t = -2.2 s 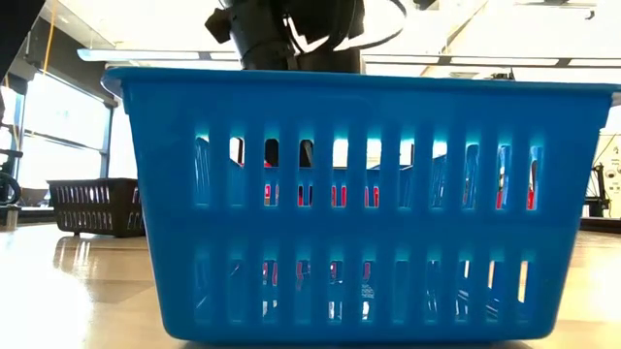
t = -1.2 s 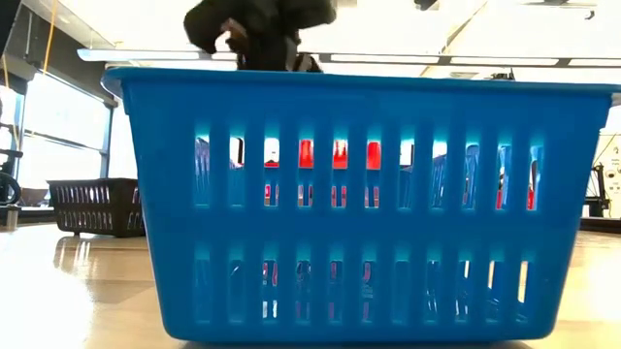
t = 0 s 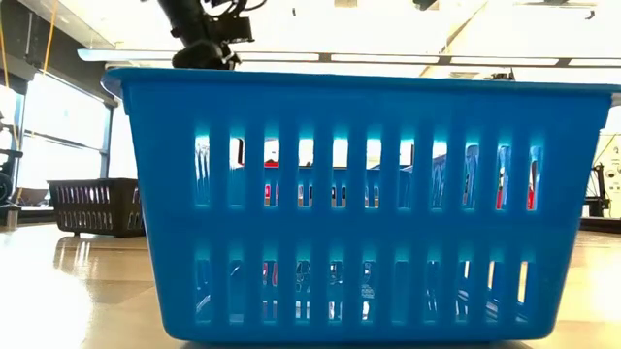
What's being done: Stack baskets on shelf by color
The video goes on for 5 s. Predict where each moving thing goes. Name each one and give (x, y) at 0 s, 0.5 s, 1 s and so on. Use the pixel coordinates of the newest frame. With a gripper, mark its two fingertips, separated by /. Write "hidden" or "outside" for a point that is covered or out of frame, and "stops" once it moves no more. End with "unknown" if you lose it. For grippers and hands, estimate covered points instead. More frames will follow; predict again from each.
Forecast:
red plastic basket: (249, 116) (249, 133) (250, 150) (251, 166) (251, 175) stops
robot's left gripper: (239, 111)/(239, 111) (238, 136)/(238, 136) (239, 146)/(239, 146) (238, 150)/(237, 152) (241, 137)/(237, 140) (226, 114)/(221, 110) (212, 107)/(205, 99) (191, 97)/(182, 85) (155, 97)/(140, 87) (149, 92)/(132, 82) (148, 91)/(131, 82)
robot's right gripper: (416, 4)/(421, 9) (416, 4)/(421, 9) (417, 4)/(421, 9) (416, 4)/(421, 9) (416, 3)/(421, 8) outside outside outside outside outside outside/(413, 3)

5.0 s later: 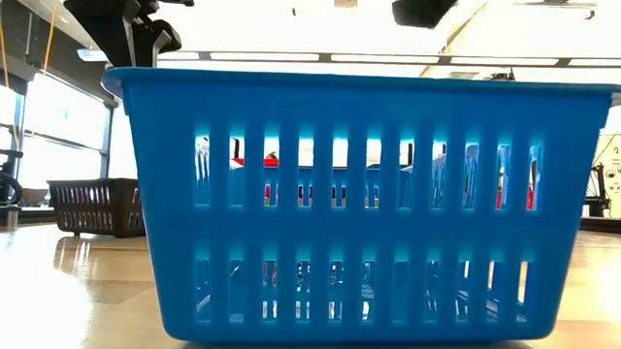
blue plastic basket: (363, 204) (376, 204) (382, 189) (353, 121) (316, 80) (344, 55) (376, 22) (379, 57) (383, 92) (386, 127) (389, 141)
robot's left gripper: (148, 91)/(131, 82) (148, 91)/(131, 82) (152, 92)/(135, 84) (160, 92)/(141, 87) (161, 92)/(143, 86) (164, 94)/(147, 89) (173, 102)/(165, 97) (175, 106)/(170, 101) (177, 108)/(174, 104) stops
robot's right gripper: outside/(413, 3) (515, 126)/(427, 165) (521, 149)/(516, 151) (385, 45)/(385, 46) (324, 22)/(324, 22) (359, 25)/(359, 25) (389, 7)/(389, 7) (404, 16)/(404, 16) (405, 70)/(405, 70) (405, 118)/(405, 118) (406, 129)/(406, 129)

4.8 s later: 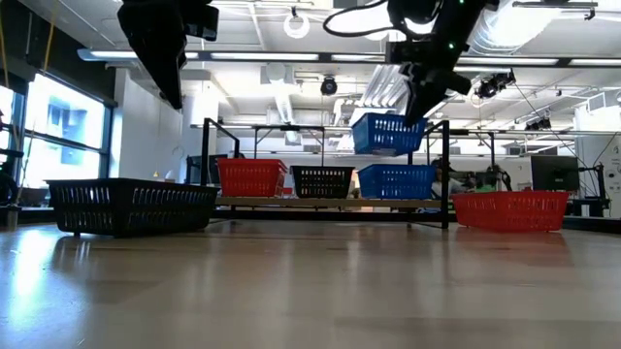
blue plastic basket: (389, 135) (390, 151) (393, 165) (394, 166) (395, 175) (396, 180) stops
robot's left gripper: (178, 109)/(177, 106) (178, 109)/(177, 106) (178, 109)/(177, 106) (177, 109)/(177, 105) (177, 109)/(177, 105) (174, 108)/(171, 102) (147, 93)/(131, 82) (88, 126)/(81, 120) (89, 160)/(94, 163) (98, 192)/(107, 194) (106, 205)/(116, 205)
robot's right gripper: (407, 126)/(407, 126) (409, 141)/(409, 141) (411, 154)/(411, 154) (409, 155)/(409, 155) (410, 156)/(408, 153) (406, 135)/(406, 133) (395, 114)/(398, 115) (395, 96)/(400, 101) (396, 70)/(401, 79) (402, 59)/(408, 69) (402, 62)/(404, 71)

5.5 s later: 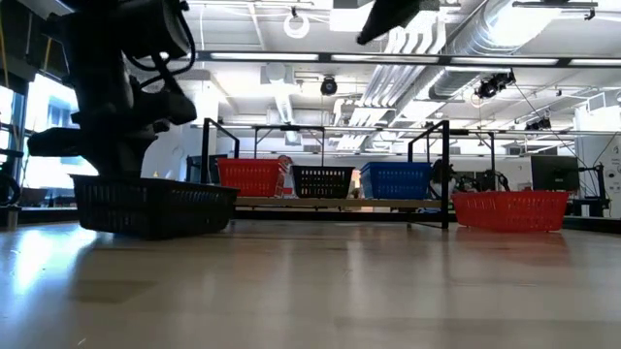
black plastic basket: (154, 207) (193, 148) (232, 89) (258, 80) (263, 93) (271, 99) (280, 101) (293, 104) (306, 108) (319, 112) (325, 125)
robot's left gripper: (130, 201)/(132, 200) (189, 146)/(189, 145) (217, 94)/(217, 94) (236, 90)/(236, 90) (237, 96)/(237, 96) (239, 96)/(239, 96) (254, 89)/(254, 89) (249, 90)/(259, 83) (248, 91)/(258, 82) (245, 68)/(252, 59) (240, 73)/(249, 65)
robot's right gripper: (362, 31)/(360, 39) outside outside outside (275, 61)/(272, 63) (273, 90)/(274, 91) (283, 107)/(284, 108) (296, 120)/(296, 120) (323, 132)/(323, 132) (326, 107)/(326, 107) (335, 126)/(335, 126)

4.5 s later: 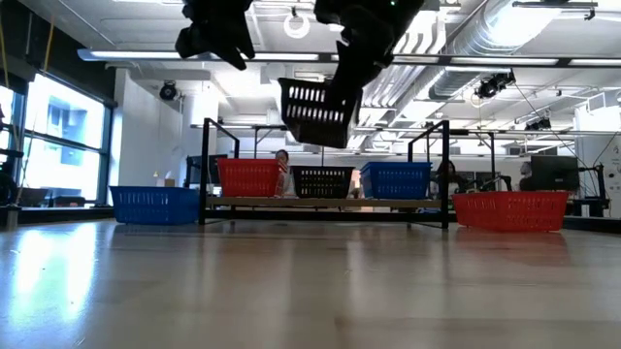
black plastic basket: (319, 112) (325, 125) (323, 139) (322, 147) (321, 154) (322, 163) (323, 172) (324, 179) stops
robot's left gripper: (245, 68)/(252, 59) (240, 73)/(249, 65) (236, 78)/(245, 71) (235, 80)/(244, 73) (235, 80)/(244, 73) (235, 80)/(244, 73) (235, 80)/(244, 74) (192, 89)/(197, 84) (141, 107)/(146, 103) (115, 140)/(127, 138) (113, 157)/(126, 157)
robot's right gripper: (326, 107)/(326, 107) (335, 126)/(335, 126) (335, 141)/(335, 141) (332, 153)/(332, 153) (335, 154)/(335, 154) (335, 155)/(335, 155) (331, 153)/(331, 152) (325, 128)/(326, 128) (323, 124)/(326, 125) (319, 121)/(323, 122) (319, 121)/(323, 122)

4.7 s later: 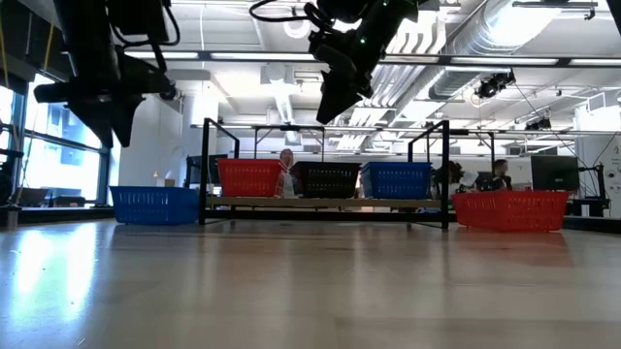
blue plastic basket: (157, 206) (157, 206) (157, 206) (157, 206) (154, 206) (154, 194) (157, 162) (168, 112) (182, 50) (200, 37) (222, 65)
robot's left gripper: (111, 147)/(125, 146) (101, 169)/(116, 168) (119, 173)/(134, 172) (120, 192)/(134, 192) (117, 202)/(123, 203) (122, 190)/(122, 190) (125, 162)/(125, 162) (142, 109)/(142, 109) (157, 54)/(157, 54) (175, 47)/(175, 47) (194, 71)/(194, 71)
robot's right gripper: (319, 121)/(323, 122) (319, 121)/(323, 122) (319, 121)/(322, 122) (319, 121)/(322, 122) (319, 121)/(322, 122) (317, 118)/(320, 120) (312, 111)/(315, 113) (308, 104)/(313, 105) (307, 96)/(313, 97) (320, 100)/(324, 102) (308, 76)/(306, 78)

